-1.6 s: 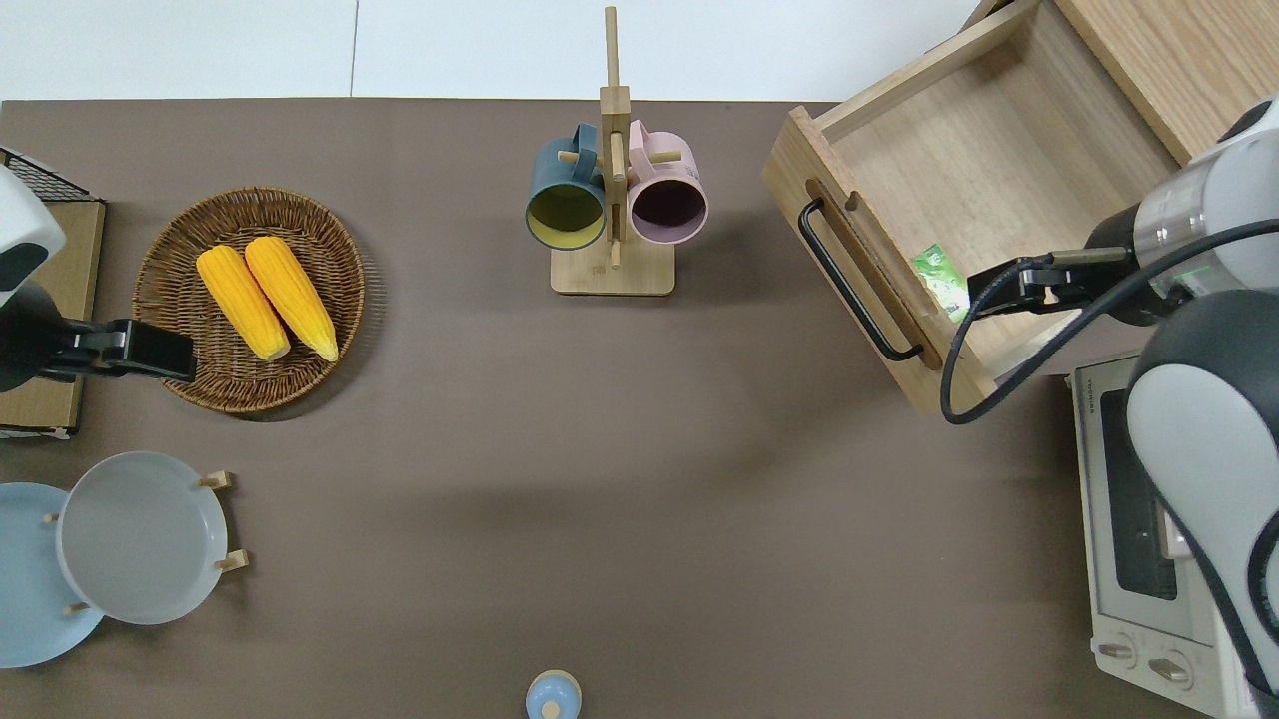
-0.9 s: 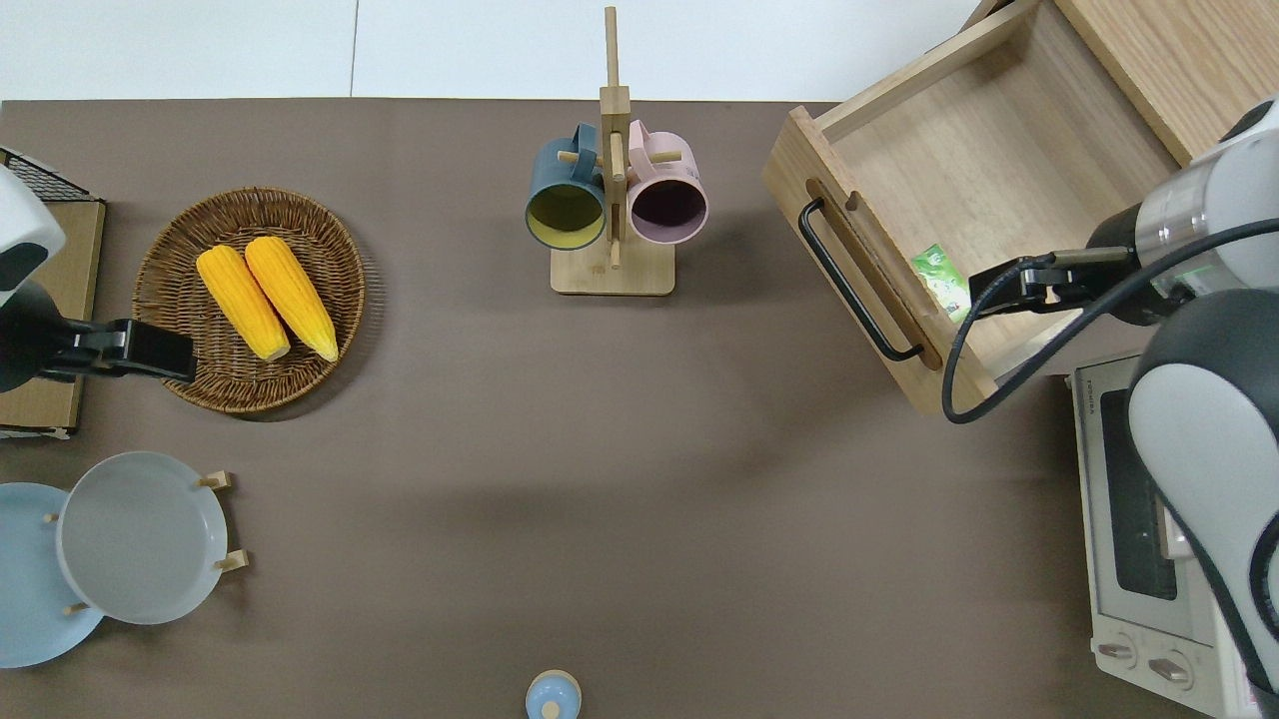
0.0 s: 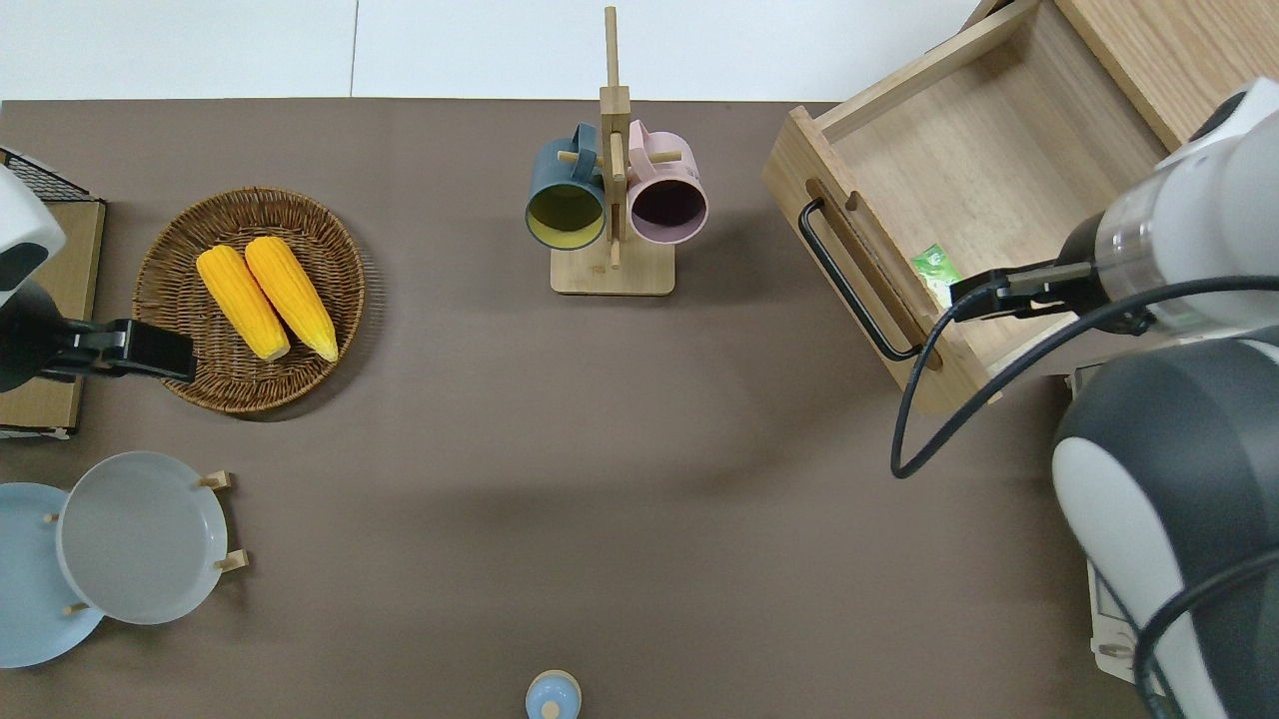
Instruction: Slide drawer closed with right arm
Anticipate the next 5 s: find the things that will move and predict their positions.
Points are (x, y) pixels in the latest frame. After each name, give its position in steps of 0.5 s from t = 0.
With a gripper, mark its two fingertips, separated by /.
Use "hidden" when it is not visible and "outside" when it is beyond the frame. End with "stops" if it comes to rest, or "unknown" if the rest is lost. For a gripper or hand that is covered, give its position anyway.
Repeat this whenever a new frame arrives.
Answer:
right gripper: (953, 288)/(957, 312) (954, 290)/(958, 314) (955, 292)/(959, 316) (964, 294)/(968, 318) (986, 294)/(990, 318) (991, 293)/(995, 317) (929, 300)/(934, 324) (838, 305)/(847, 328) (829, 290)/(841, 309) (845, 274)/(857, 292) (874, 256)/(886, 274)

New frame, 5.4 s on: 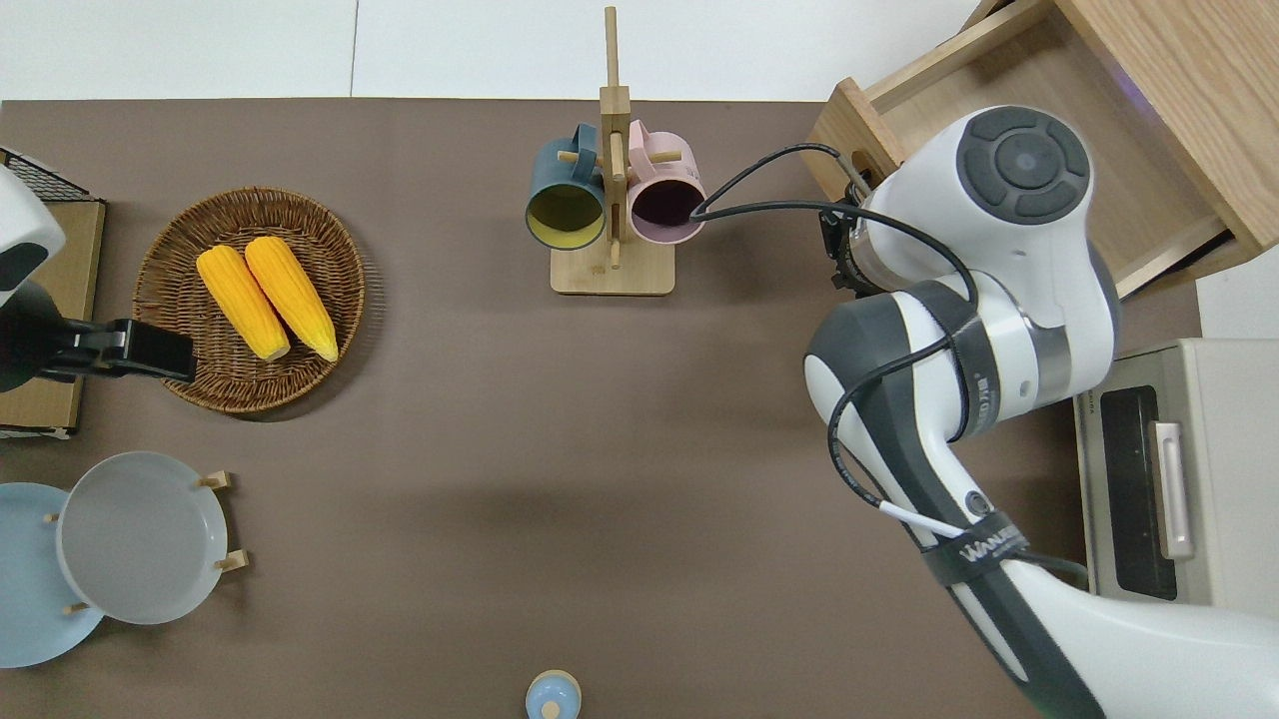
wooden drawer with black handle: (1035, 176) (1100, 138) (1147, 112) (1174, 95) (1184, 89) stops
right gripper: (905, 238)/(917, 256) (981, 196)/(993, 214) (1037, 170)/(1049, 188) (1070, 150)/(1082, 168) (1085, 143)/(1097, 161) (1085, 142)/(1097, 160) (1079, 142)/(1091, 160) (1062, 144)/(1074, 162) (1017, 261)/(1024, 284) (1052, 294)/(1056, 318) (1043, 299)/(1047, 323)

